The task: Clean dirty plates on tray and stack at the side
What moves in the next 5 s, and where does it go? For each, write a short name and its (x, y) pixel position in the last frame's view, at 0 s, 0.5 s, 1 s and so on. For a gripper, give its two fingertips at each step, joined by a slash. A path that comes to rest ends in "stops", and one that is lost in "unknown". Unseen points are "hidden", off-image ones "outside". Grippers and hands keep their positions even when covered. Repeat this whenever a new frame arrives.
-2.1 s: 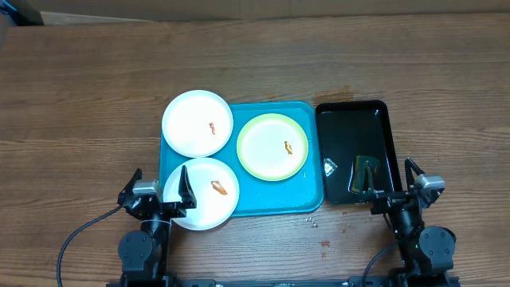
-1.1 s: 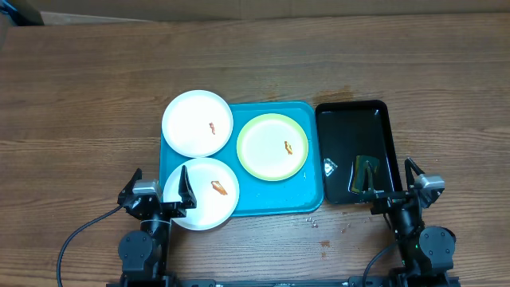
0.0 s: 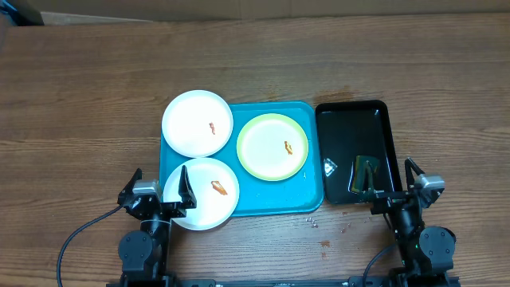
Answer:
robot's left gripper: (142, 170)/(183, 167) (156, 168)/(195, 169) (153, 145)/(198, 150) (196, 141)/(211, 137) (223, 155)/(245, 153) (229, 157)/(249, 155) (233, 154)/(249, 152) (237, 157)/(244, 156) stops
robot's right gripper: (368, 164)/(406, 162) (367, 166)/(405, 165) (381, 160)/(427, 166) (360, 148)/(403, 159) (353, 158)/(391, 171) (346, 165)/(384, 177) (339, 167)/(377, 176) (339, 159)/(376, 168) (351, 166)/(371, 171) (348, 154)/(375, 161) (355, 160)/(369, 163)

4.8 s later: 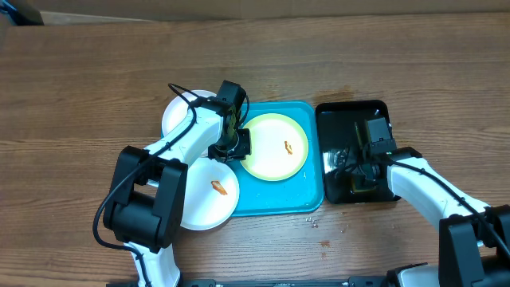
green and yellow sponge: (364, 174) (362, 174) (363, 177) (362, 176) (361, 178) (361, 173) (361, 170) (361, 167) (362, 165) (348, 150) (306, 131)
robot's right gripper: (358, 160)/(364, 162) (352, 166)/(389, 177) (360, 187)/(365, 189) (349, 182)/(373, 189) (361, 176)/(362, 176) (366, 165)/(366, 165) (362, 171)/(362, 171) (363, 166)/(363, 166) (364, 167)/(364, 167) (353, 151)/(353, 151) (306, 133)/(306, 133)

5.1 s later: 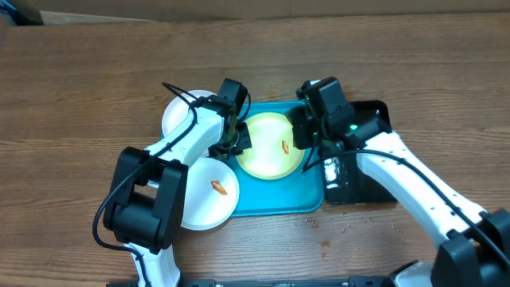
green and yellow sponge: (296, 128) (287, 141) (288, 141) (287, 141) (287, 142) (286, 140) (282, 136) (278, 132) (289, 130) (325, 131) (351, 153)
robot's right gripper: (302, 129)/(302, 129) (294, 140)/(294, 140) (293, 140)/(301, 138) (290, 139)/(302, 136) (296, 141)/(297, 141) (292, 143)/(292, 143) (285, 145)/(285, 145) (272, 148)/(273, 148) (288, 123)/(288, 123) (325, 127)/(325, 127) (364, 153)/(364, 153)

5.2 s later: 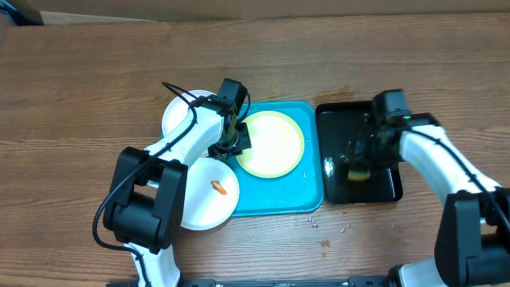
yellow-green plate: (269, 144) (269, 144) (269, 144) (269, 144) (267, 139) (280, 123) (319, 107) (349, 98) (357, 100) (357, 94) (355, 84)
robot's left gripper: (236, 152)/(236, 152) (236, 152)/(236, 152) (234, 152)/(237, 151) (235, 152)/(236, 152) (233, 138)/(233, 138) (234, 128)/(234, 128) (273, 98)/(273, 98) (311, 93)/(311, 93) (330, 87)/(330, 87) (334, 80)/(334, 80) (332, 71)/(333, 72)
robot's right gripper: (358, 160)/(365, 162) (357, 161)/(368, 163) (352, 172)/(373, 176) (360, 174)/(365, 175) (347, 153)/(385, 160) (371, 136)/(407, 151) (384, 141)/(417, 162) stops

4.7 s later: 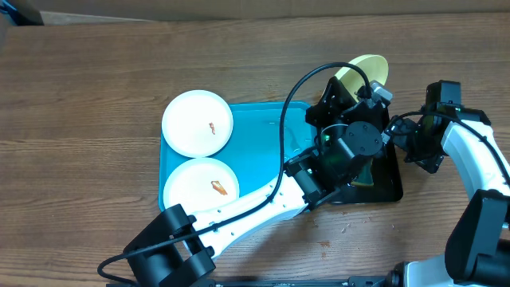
yellow-green plate: (357, 89) (354, 81) (326, 105) (193, 87) (91, 113) (102, 130) (104, 134) stops
white plate with orange smear: (201, 194) (201, 194) (201, 194) (201, 194) (201, 194) (201, 194) (201, 194) (201, 194) (220, 186) (258, 171) (259, 170)
robot's left gripper: (334, 77)/(334, 77) (331, 73)/(331, 73) (294, 97)/(294, 97) (156, 94)/(157, 94) (61, 148)/(61, 148) (93, 171)/(105, 152) (133, 175)/(153, 155) (159, 213)/(178, 198) (188, 209)/(192, 208) (226, 193)/(236, 192) (221, 190)/(233, 188)
robot's right gripper: (384, 141)/(417, 161) (384, 140)/(417, 161) (384, 140)/(416, 161) (384, 140)/(416, 161) (384, 140)/(416, 161) (384, 140)/(416, 161) (384, 140)/(416, 161) (384, 140)/(416, 161) (384, 140)/(416, 161) (384, 140)/(416, 161) (385, 126)/(417, 146)

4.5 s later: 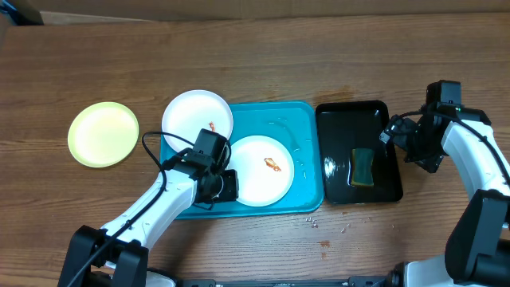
green and yellow sponge: (363, 167) (363, 167) (363, 167) (363, 168) (363, 169) (363, 171) (365, 171) (367, 174) (368, 177) (364, 170) (360, 161)
robot's left gripper: (226, 193)/(236, 192) (221, 190)/(233, 188) (221, 187)/(233, 184) (219, 186)/(232, 183) stops
robot's right gripper: (384, 140)/(416, 161) (385, 126)/(417, 146) (354, 150)/(387, 165) (350, 157)/(385, 167) (356, 165)/(380, 172) (348, 167)/(375, 176) (372, 172)/(373, 172) (380, 186)/(380, 186) (358, 188)/(360, 189) (336, 161)/(353, 170) (325, 136)/(350, 145)

